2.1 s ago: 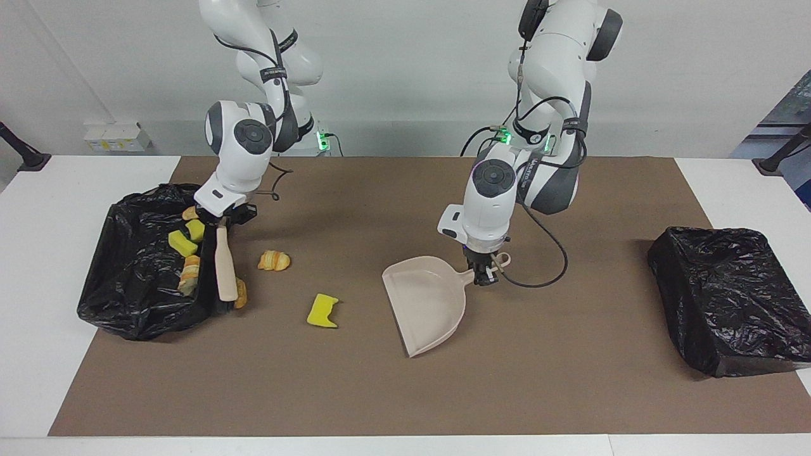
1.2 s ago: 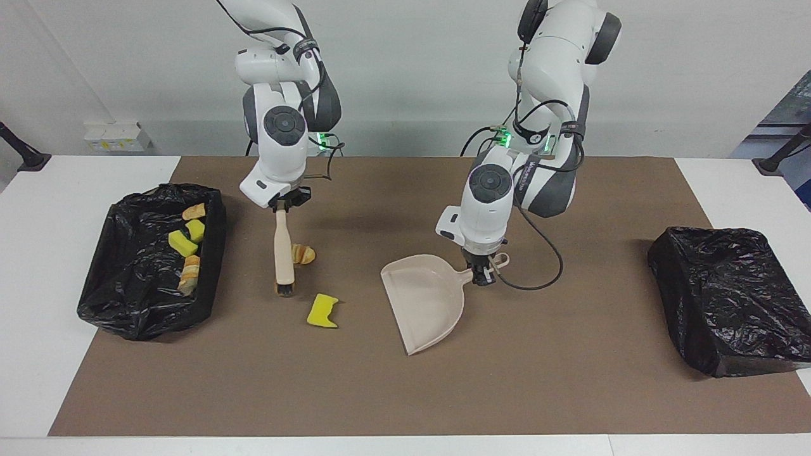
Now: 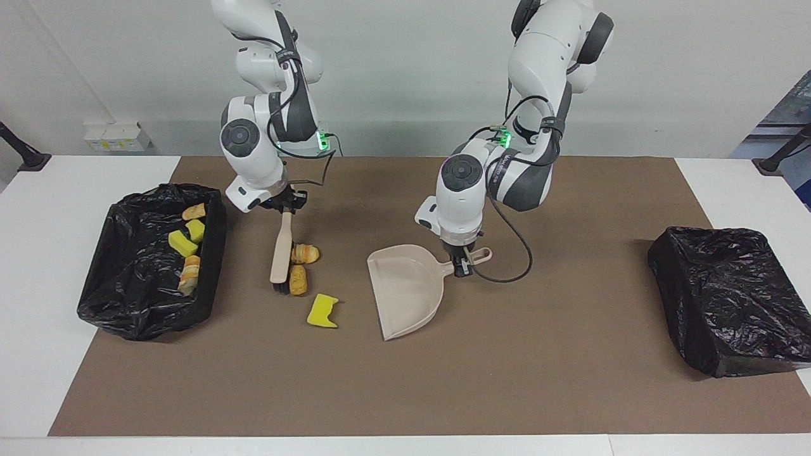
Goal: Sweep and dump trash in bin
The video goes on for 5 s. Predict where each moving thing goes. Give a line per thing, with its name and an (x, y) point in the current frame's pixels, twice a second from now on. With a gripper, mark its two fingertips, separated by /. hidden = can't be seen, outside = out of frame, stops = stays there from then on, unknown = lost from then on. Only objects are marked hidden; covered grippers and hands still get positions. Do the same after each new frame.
beige hand brush: (281, 250) (329, 257) (360, 252) (384, 236) (338, 247) (307, 277) (310, 294) (366, 282) (380, 275) (361, 264) (378, 234)
beige dustpan: (413, 286) (403, 274) (411, 268) (419, 264) (420, 267) (426, 272) (429, 275) (428, 276) (429, 276) (452, 272) (543, 266)
yellow sponge piece: (323, 310) (330, 318) (332, 319) (332, 319) (332, 319) (332, 319) (347, 314) (397, 297) (416, 288) (437, 282) (530, 275)
brown oval bread roll: (298, 279) (338, 285) (369, 286) (417, 285) (422, 287) (432, 292) (438, 296) (436, 296) (436, 296) (455, 293) (553, 289)
small striped croissant: (303, 253) (342, 255) hidden (401, 240) (398, 258) (405, 262) (409, 265) (408, 263) (413, 261) (436, 256) (524, 248)
robot's left gripper: (455, 265)/(459, 275) (445, 258)/(448, 268) (452, 255)/(455, 265) (460, 248)/(463, 258) (462, 247)/(465, 257) (469, 246)/(474, 256) (472, 251)/(478, 260) (471, 250)/(476, 260) (471, 251)/(476, 260) (494, 254)/(498, 264) (585, 247)/(593, 257)
robot's right gripper: (284, 212)/(293, 212) (337, 221)/(346, 222) (371, 217)/(379, 217) (389, 195)/(397, 193) (333, 205)/(343, 203) (276, 233)/(286, 231) (281, 260)/(291, 258) (342, 246)/(351, 242) (366, 236)/(374, 232) (339, 229)/(348, 225) (361, 199)/(370, 197)

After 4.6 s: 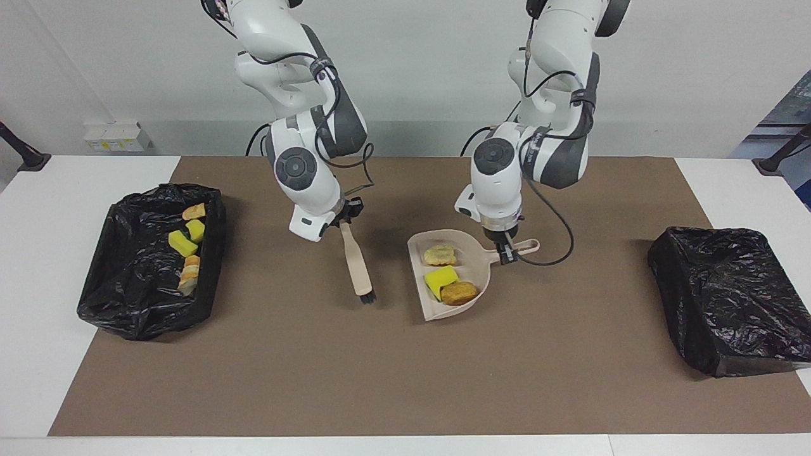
beige hand brush: (357, 262) (382, 228) (405, 192) (413, 177) stops
beige dustpan: (456, 271) (558, 265) (677, 254) (748, 252) (775, 261) (797, 258) (803, 234) (679, 251) (568, 274) (487, 281) (461, 288)
yellow sponge piece: (441, 281) (545, 274) (667, 260) (725, 261) (726, 274) (729, 287) stops
brown oval bread roll: (459, 293) (569, 289) (697, 275) (759, 275) (764, 289) (742, 312) (739, 332) stops
small striped croissant: (440, 255) (539, 246) (655, 233) (724, 234) (748, 244) (750, 248) (701, 249) hidden (698, 250) stops
robot's left gripper: (503, 253)/(507, 263) (604, 245)/(612, 255) (727, 228)/(737, 238) outside outside outside outside (750, 231)/(755, 244) (618, 247)/(625, 257) (514, 241)/(523, 248) (461, 241)/(473, 243)
robot's right gripper: (339, 225)/(348, 222) (367, 194)/(376, 193) (398, 157)/(407, 156) (404, 153)/(412, 153) (401, 157)/(423, 156) (363, 176)/(398, 176) (286, 197)/(325, 197) (206, 190)/(248, 193) (156, 156)/(197, 164) (160, 153)/(201, 160) (171, 157)/(215, 159)

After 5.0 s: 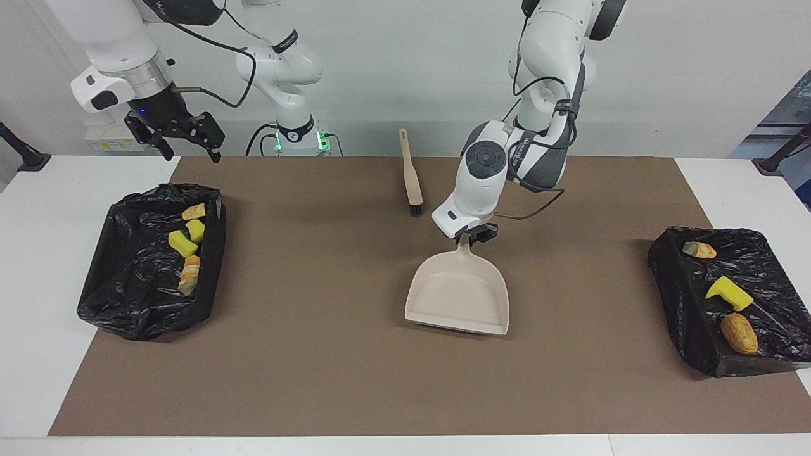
beige dustpan: (459, 289) (442, 295) stops
robot's left gripper: (458, 243)/(470, 245) (431, 253)/(443, 253) (428, 254)/(452, 255) (500, 253)/(539, 255) (598, 201)/(643, 205) (609, 158)/(656, 162) stops
robot's right gripper: (172, 158)/(215, 160) (170, 164)/(217, 166) (187, 166)/(234, 166) stops

